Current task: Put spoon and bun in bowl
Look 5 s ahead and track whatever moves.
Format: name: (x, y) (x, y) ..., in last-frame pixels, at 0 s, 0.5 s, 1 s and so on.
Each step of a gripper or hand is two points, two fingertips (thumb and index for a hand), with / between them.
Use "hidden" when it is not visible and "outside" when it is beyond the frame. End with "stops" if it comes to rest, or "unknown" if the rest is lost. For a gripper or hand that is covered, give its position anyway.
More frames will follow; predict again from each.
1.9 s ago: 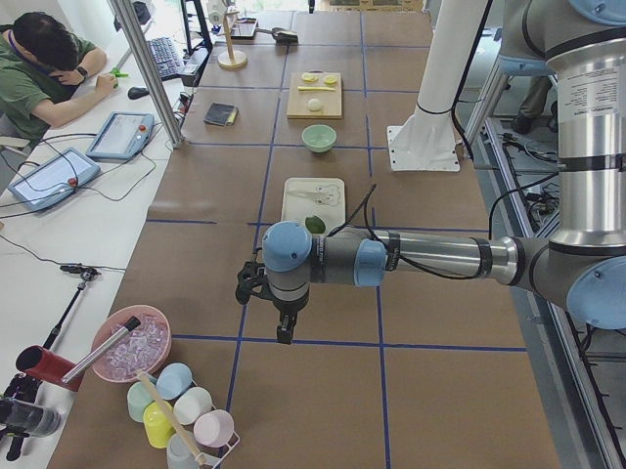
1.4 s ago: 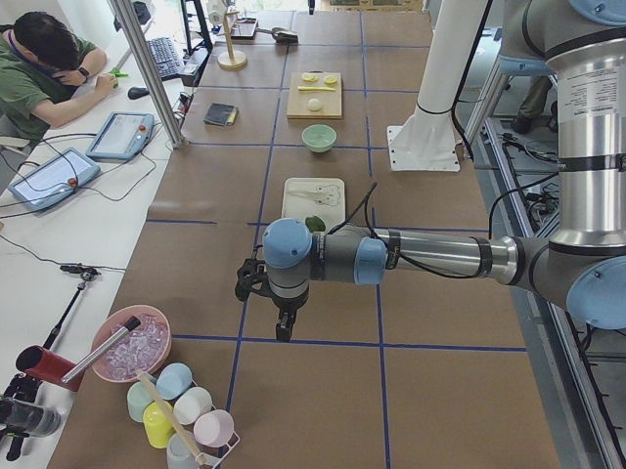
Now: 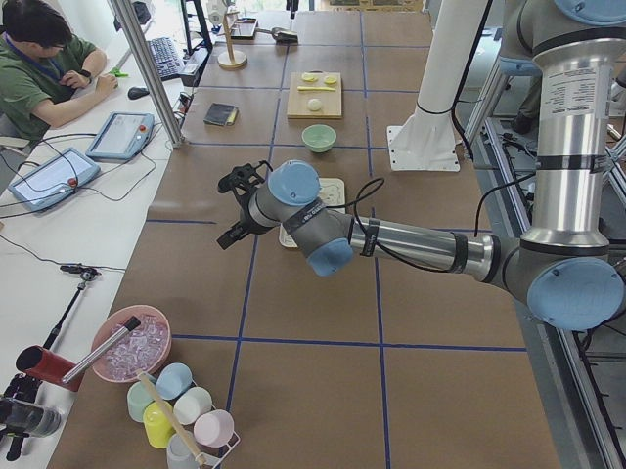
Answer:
white spoon: (308, 193) hidden hidden hidden (308, 193) (308, 193) (307, 186) (305, 178) (303, 169) (306, 159) (310, 149)
hand on the left: (110, 77)/(117, 79) (98, 68)/(106, 69) (77, 55)/(81, 51) (55, 42)/(55, 33) (45, 36)/(43, 24) (48, 37)/(46, 25) (42, 39)/(41, 26) (36, 40)/(34, 27) (29, 42)/(28, 28) (29, 42)/(30, 28) (30, 41)/(34, 27)
hand on the right: (66, 73)/(60, 81) (67, 76)/(60, 84) (69, 77)/(63, 86) (71, 79)/(67, 89) (72, 79)/(69, 90) (72, 79)/(70, 89) (71, 79)/(68, 89) stops
robot's left gripper: (228, 233)/(254, 214) (252, 197)/(270, 177) (283, 193)/(293, 175) (298, 191)/(302, 177) (298, 197)/(302, 184) (299, 197)/(301, 187) (300, 199)/(303, 190) (300, 195)/(301, 191) (299, 175)/(299, 171) (297, 149)/(295, 146) (307, 145)/(306, 142)

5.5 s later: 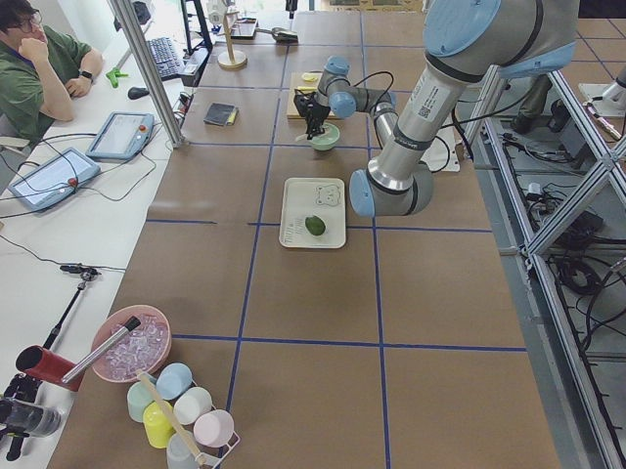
white round bun: hidden hidden hidden hidden hidden (314, 104) (314, 104) (313, 105) (312, 106) (313, 113) (317, 127)
robot's left gripper: (309, 140)/(308, 137) (311, 142)/(308, 129) (284, 150)/(291, 135) (237, 207)/(255, 189) (240, 309)/(258, 280) (261, 342)/(277, 309) stops
robot's right gripper: (295, 22)/(292, 15) (294, 22)/(291, 15) (290, 27)/(287, 20) (292, 39)/(287, 33) (296, 61)/(292, 53) (309, 88)/(306, 77) (321, 105)/(317, 95) (322, 109)/(319, 100) (320, 107)/(319, 105) (318, 112)/(318, 111) (324, 131)/(324, 130)

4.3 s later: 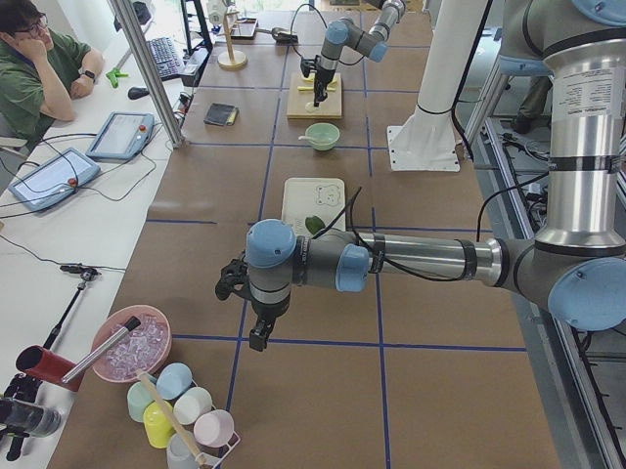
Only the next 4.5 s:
white round bun: (312, 107) (316, 124) (321, 132) (326, 140) stops
robot's left gripper: (263, 345)/(279, 312) (263, 345)/(279, 312) (262, 344)/(278, 311) (264, 346)/(279, 312) (268, 351)/(283, 318) (278, 345)/(291, 310) (281, 340)/(293, 305) stops
robot's right gripper: (318, 109)/(318, 108) (322, 125)/(322, 124) (327, 137)/(325, 129) (314, 115)/(311, 101) (285, 61)/(278, 49) (292, 26)/(285, 15) (313, 17)/(309, 8) (322, 15)/(320, 7) stops

